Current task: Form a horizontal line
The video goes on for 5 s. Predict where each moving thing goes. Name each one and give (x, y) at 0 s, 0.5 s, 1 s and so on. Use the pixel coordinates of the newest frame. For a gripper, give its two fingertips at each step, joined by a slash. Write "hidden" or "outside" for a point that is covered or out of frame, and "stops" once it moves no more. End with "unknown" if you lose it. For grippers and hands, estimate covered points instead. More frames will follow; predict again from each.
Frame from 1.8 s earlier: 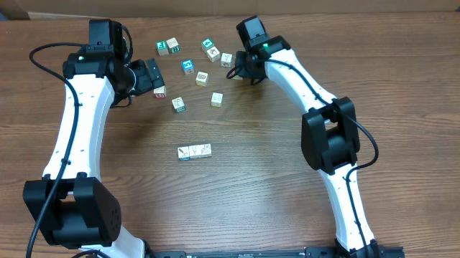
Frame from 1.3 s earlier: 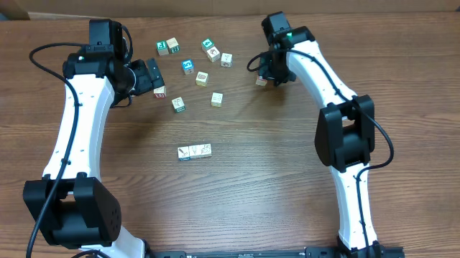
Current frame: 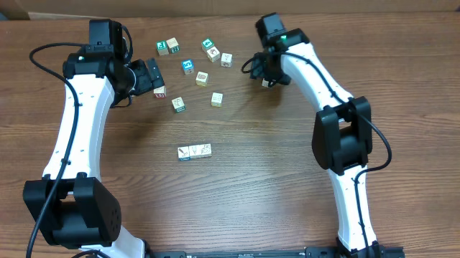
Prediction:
cream wooden picture block: (267, 82) (267, 82) hidden hidden (268, 84) (268, 92) (259, 106) (249, 121) (239, 132) (229, 136) (230, 140)
robot's right gripper: (257, 75)/(278, 78) (262, 72)/(281, 75) (265, 82)/(281, 84) (266, 79)/(279, 81) (268, 79)/(275, 80) (271, 82)/(278, 82) (281, 53)/(289, 54) (245, 113)/(253, 112) (236, 132)/(242, 131) (227, 133)/(233, 132) (230, 138)/(236, 137)

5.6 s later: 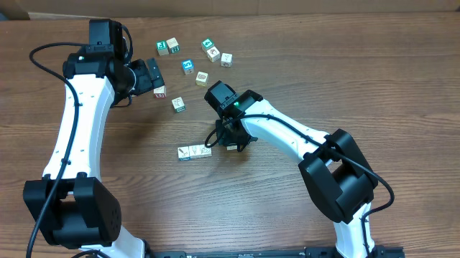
cream wooden picture block: (231, 144) (231, 144) (231, 145) (231, 145) (231, 145) (231, 145) (230, 145) (228, 145) (226, 146) (223, 146) (221, 147)
robot's right gripper: (230, 141)/(236, 140) (229, 142)/(235, 141) (227, 142)/(237, 141) (222, 139)/(236, 137) (223, 127)/(237, 126) (240, 122)/(271, 125) (255, 137)/(255, 137) (238, 143)/(238, 143) (236, 143)/(236, 143) (234, 145)/(234, 145) (230, 146)/(230, 146)

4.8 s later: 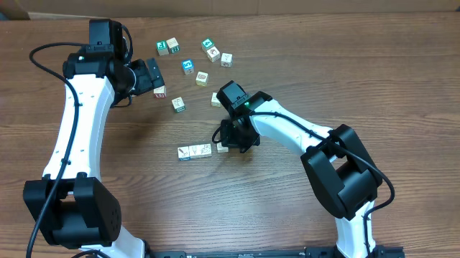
robot's right gripper: (232, 145)/(232, 145) (228, 147)/(229, 147) (227, 148)/(228, 148) (228, 149)/(229, 149) (226, 146)/(227, 146) (230, 136)/(230, 136) (227, 118)/(227, 118) (219, 113)/(219, 113) (216, 123)/(216, 123) (217, 131)/(217, 131) (215, 132)/(215, 132)

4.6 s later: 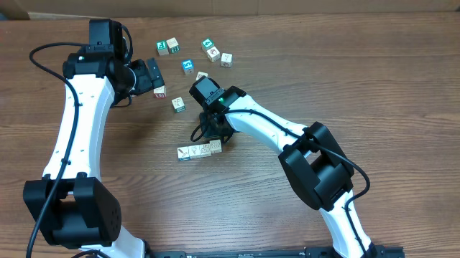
robot's right gripper: (217, 131)/(217, 131) (215, 132)/(215, 132) (215, 134)/(215, 134) (215, 136)/(215, 136) (215, 137)/(215, 137) (216, 137)/(216, 137) (216, 138)/(216, 138) (215, 139)/(215, 139) (214, 137)/(214, 137) (221, 125)/(221, 125) (250, 126)/(250, 126)

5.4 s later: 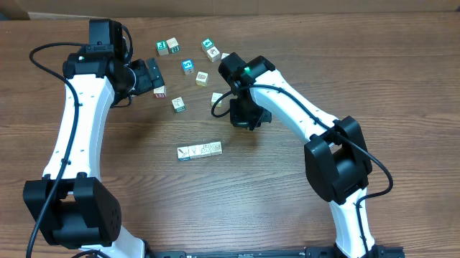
robot's left gripper: (127, 94)/(160, 79) (128, 90)/(160, 75) (148, 124)/(148, 124) (159, 150)/(159, 150) (168, 149)/(168, 149) (167, 153)/(167, 153) (170, 155)/(170, 155) stops
robot's right gripper: (249, 126)/(250, 126) (248, 126)/(249, 126) (249, 126)/(249, 126) (251, 133)/(251, 133) (254, 145)/(254, 145) (245, 143)/(245, 143) (241, 145)/(241, 145) (235, 146)/(235, 146) (229, 148)/(229, 148) stops

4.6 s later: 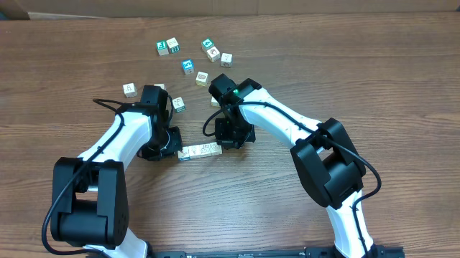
robot's left gripper: (172, 154)/(173, 154) (173, 155)/(173, 155) (175, 154)/(175, 154) (176, 153)/(176, 153) (176, 152)/(176, 152) (176, 151)/(176, 151) (180, 149)/(180, 149) stops

